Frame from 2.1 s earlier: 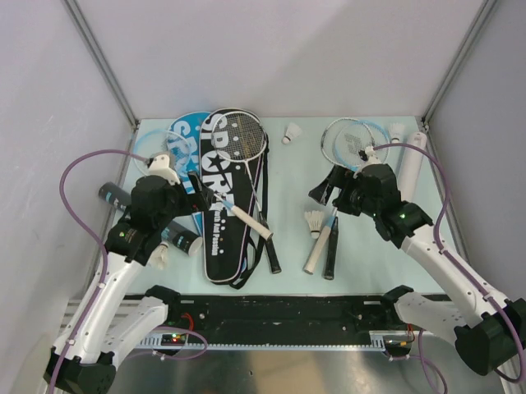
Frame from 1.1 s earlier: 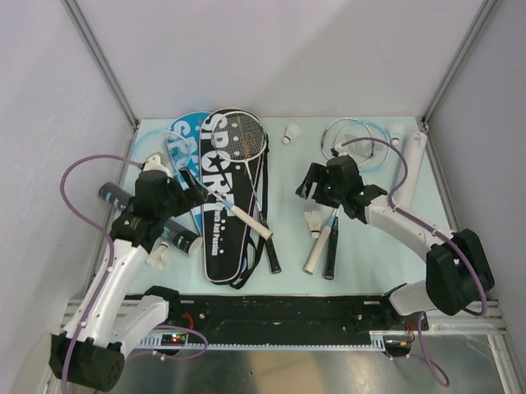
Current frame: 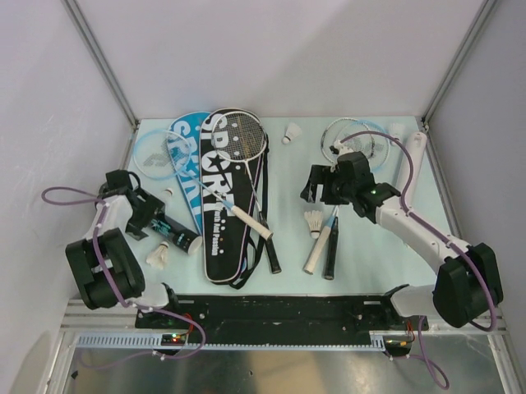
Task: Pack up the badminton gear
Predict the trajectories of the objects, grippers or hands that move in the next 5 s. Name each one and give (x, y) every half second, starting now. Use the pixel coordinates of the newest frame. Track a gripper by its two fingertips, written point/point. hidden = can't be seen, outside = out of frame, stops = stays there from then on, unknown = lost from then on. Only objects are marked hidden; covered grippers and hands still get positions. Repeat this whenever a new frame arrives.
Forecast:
black shuttlecock tube: (150, 218) (150, 217) (155, 213) (160, 209) (159, 207) (165, 213) (153, 215) (151, 210) (147, 203) (128, 173) (113, 149)
round translucent tube lid: (196, 245) (193, 244) (197, 241) (206, 237) (211, 233) (219, 232) (239, 219) (264, 213) (281, 218) hidden hidden
robot's left gripper: (146, 234)/(161, 213) (150, 230)/(161, 214) (148, 217)/(157, 199) (164, 222)/(170, 203) (163, 218)/(167, 199) (172, 226)/(175, 206) (158, 227)/(163, 208) (156, 224)/(160, 205) (155, 222)/(160, 202) (139, 184)/(139, 163) (127, 156)/(123, 135)
robot's right gripper: (302, 195)/(324, 196) (284, 207)/(305, 204) (251, 215)/(268, 203) (217, 230)/(228, 219) (215, 225)/(215, 225) (225, 226)/(225, 226) (246, 214)/(246, 214) (289, 211)/(289, 211) (287, 215)/(294, 216) (234, 209)/(243, 209) (175, 226)/(188, 224)

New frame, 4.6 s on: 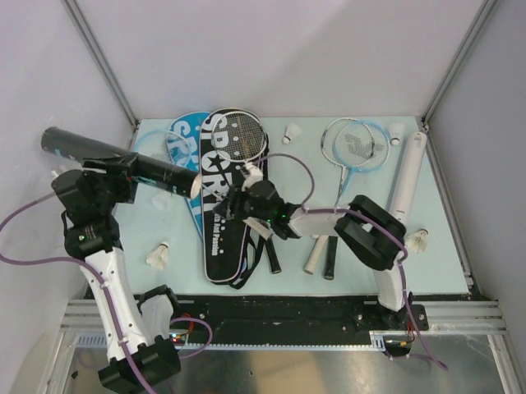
black shuttlecock tube: (122, 163) (109, 144) (115, 149) (121, 156) (125, 165) (126, 169) (129, 173) (146, 189) (147, 195) stops
white feather shuttlecock: (159, 256) (159, 256) (159, 256) (158, 256) (157, 257) (191, 246) (232, 234) (246, 241) (249, 243) (246, 243) (237, 243)
robot's left gripper: (135, 175)/(134, 154) (126, 156)/(122, 135) (132, 163)/(129, 142) (135, 170)/(133, 150) (138, 179)/(137, 159) (135, 179)/(135, 159) (140, 188)/(143, 169) (152, 202)/(157, 184) (151, 208)/(158, 190) stops
robot's right gripper: (214, 210)/(223, 208) (170, 235)/(185, 235) (155, 246)/(173, 253) (150, 247)/(165, 255) (158, 250)/(165, 254) (192, 238)/(198, 240) (238, 225)/(244, 226) (244, 235)/(250, 233) (247, 242)/(260, 239) (250, 245)/(258, 240) (252, 233)/(252, 233)

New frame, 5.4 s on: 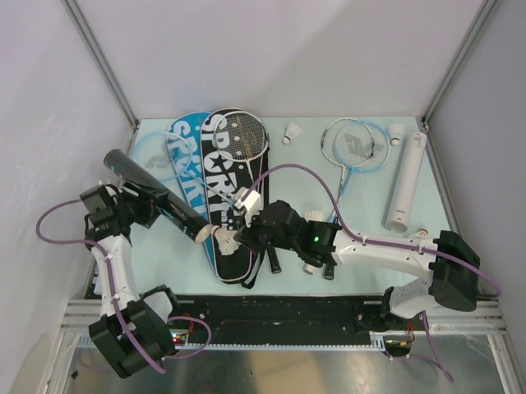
black shuttlecock tube: (157, 195) (163, 195) (160, 197) (157, 199) (160, 202) (163, 204) (164, 205) (167, 207) (167, 207) stops
white feather shuttlecock: (225, 240) (211, 236) hidden hidden (214, 222) (213, 227) (213, 235) (212, 240) (212, 238) (213, 228) (214, 218)
white feather shuttlecock: (314, 222) (314, 222) (314, 222) (314, 222) hidden (314, 222) (314, 222) (314, 223) (314, 223) (291, 215) (267, 207)
robot's left gripper: (161, 207)/(167, 190) (167, 205)/(170, 188) (171, 210)/(171, 193) (166, 210)/(165, 192) (170, 212)/(167, 194) (170, 215)/(169, 196) (170, 217)/(173, 199) (171, 218)/(175, 201) (171, 219)/(175, 202) (171, 218)/(173, 200) (175, 219)/(170, 201)
robot's right gripper: (235, 236)/(235, 236) (221, 234)/(221, 234) (216, 224)/(216, 224) (211, 214)/(211, 214) (211, 221)/(224, 215) (265, 201)/(277, 197) (300, 203)/(314, 201) (307, 210)/(317, 209) (311, 216)/(316, 215) (313, 211)/(313, 211) (272, 206)/(272, 206)

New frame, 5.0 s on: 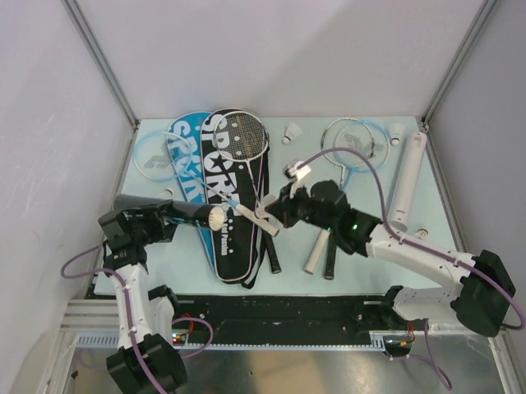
black shuttlecock tube: (168, 211) (171, 211) (173, 212) (175, 210) (176, 211) (174, 211) (171, 210) (171, 207) (174, 203) (173, 199) (171, 199)
white feather shuttlecock: (265, 207) (244, 209) (223, 211) (216, 213) (216, 217) (218, 223) (219, 232) (218, 241) stops
robot's left gripper: (176, 220)/(170, 201) (179, 219)/(171, 200) (181, 220)/(173, 202) (182, 219)/(174, 201) (182, 220)/(175, 201) (182, 221)/(176, 202) (178, 221)/(177, 203) (174, 219)/(178, 203) (180, 212)/(185, 195) stops
robot's right gripper: (266, 207)/(266, 207) (225, 209)/(225, 209) (217, 216)/(217, 216) (208, 219)/(208, 219) (205, 220)/(205, 220) (224, 224)/(232, 213) (295, 198)/(308, 200) (390, 188)/(401, 201) (432, 219)/(434, 239) (423, 232)/(422, 253) (422, 233)/(422, 240)

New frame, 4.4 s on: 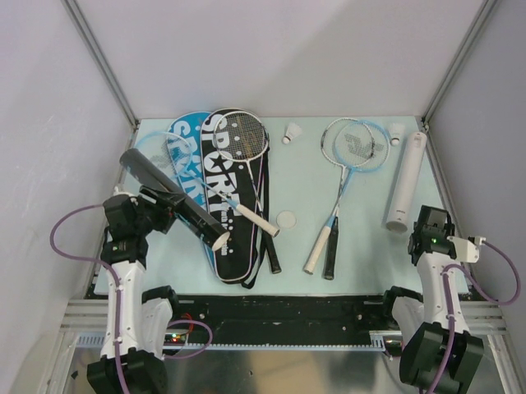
white feather shuttlecock: (220, 240) (219, 240) (220, 236) (223, 228) (223, 219) (222, 215) hidden hidden hidden hidden hidden
white feather shuttlecock: hidden hidden hidden (397, 176) (296, 197) (241, 213) (227, 215) (220, 214) (221, 216) (223, 220) (223, 222)
robot's right gripper: (423, 232)/(422, 253) (421, 232)/(420, 243) (434, 229)/(434, 229) (401, 173)/(401, 173) (290, 201)/(290, 201) (238, 223)/(238, 223) (217, 223)/(217, 223) (211, 222)/(211, 222) (215, 222)/(216, 219) (223, 222)/(229, 214) (232, 215)/(241, 207)

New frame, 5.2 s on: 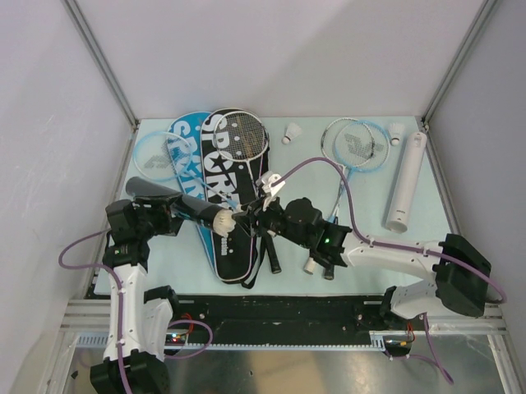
black shuttlecock tube: (176, 203) (173, 203) (170, 203) (170, 203) (167, 203) (164, 204) (172, 204) stops
robot's right gripper: (233, 215)/(241, 207) (232, 212)/(232, 212) (228, 207)/(228, 207) (220, 217)/(229, 211) (218, 212)/(230, 205) (216, 210)/(227, 204) (226, 214)/(240, 207) (234, 212)/(246, 208) (228, 207)/(229, 207) (217, 211)/(223, 208) (220, 212)/(234, 206)

